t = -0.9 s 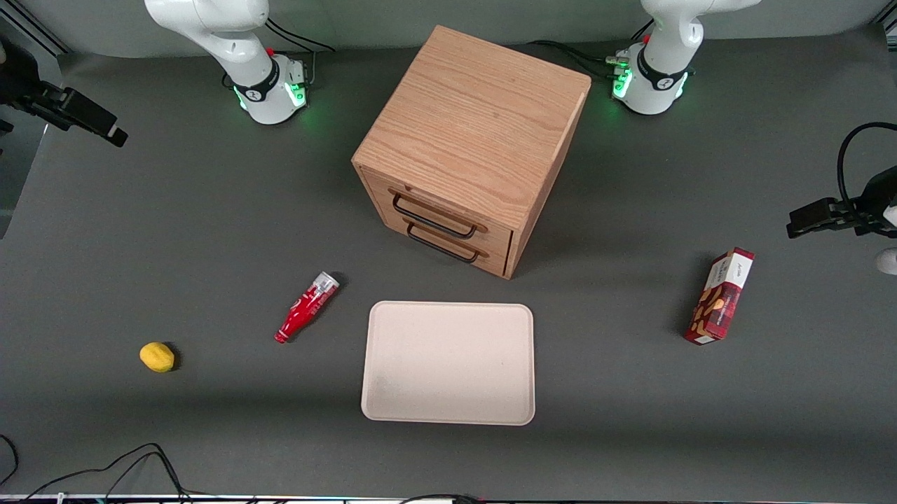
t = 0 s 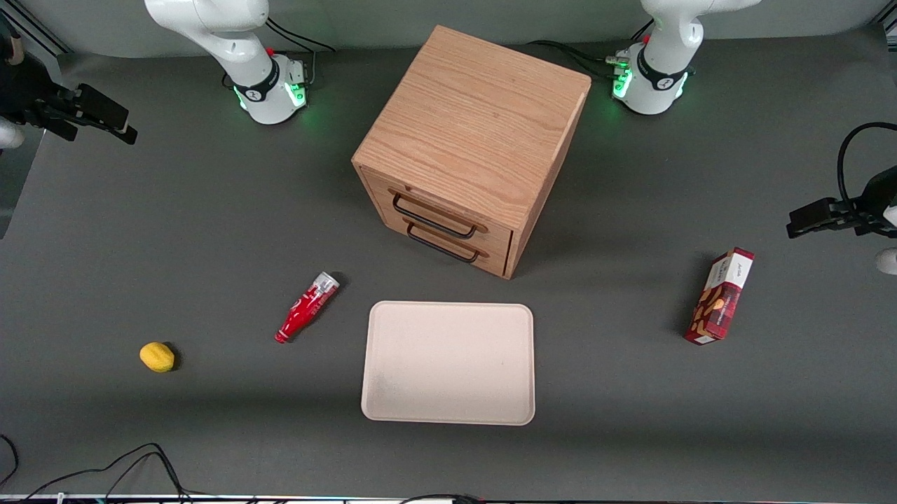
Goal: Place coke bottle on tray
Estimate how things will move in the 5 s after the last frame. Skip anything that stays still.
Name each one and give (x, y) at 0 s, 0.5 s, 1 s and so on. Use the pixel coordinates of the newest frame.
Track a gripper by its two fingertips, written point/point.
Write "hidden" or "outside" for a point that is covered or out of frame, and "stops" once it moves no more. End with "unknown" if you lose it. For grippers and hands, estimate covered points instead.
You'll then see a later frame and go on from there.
red coke bottle: (307, 307) (307, 307) (307, 307) (307, 307) (307, 307) (306, 309) (302, 316) (299, 323) (316, 333) (355, 347) (376, 357)
gripper: (78, 136)/(132, 139) (175, 230)/(219, 239) (266, 298)/(298, 318) (289, 303)/(317, 324) (297, 298)/(322, 317) (307, 302)/(322, 313) (248, 294)/(270, 304) (237, 293)/(263, 298) (341, 337)/(363, 340) (371, 345)/(391, 345) (370, 353)/(390, 350)

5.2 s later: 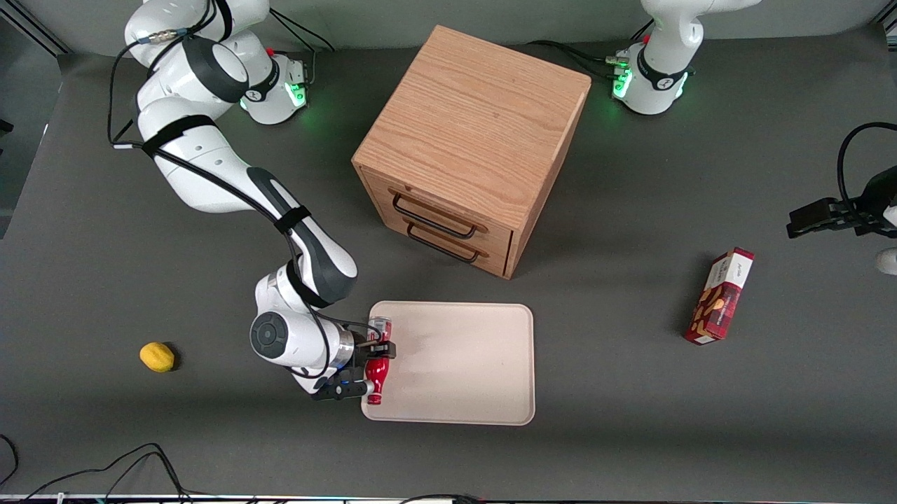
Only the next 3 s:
gripper: (373, 358)/(393, 355) (373, 357)/(399, 355) (369, 357)/(403, 353) (367, 367)/(402, 364) (271, 361)/(316, 358) (97, 241)/(151, 251) (99, 163)/(148, 175)

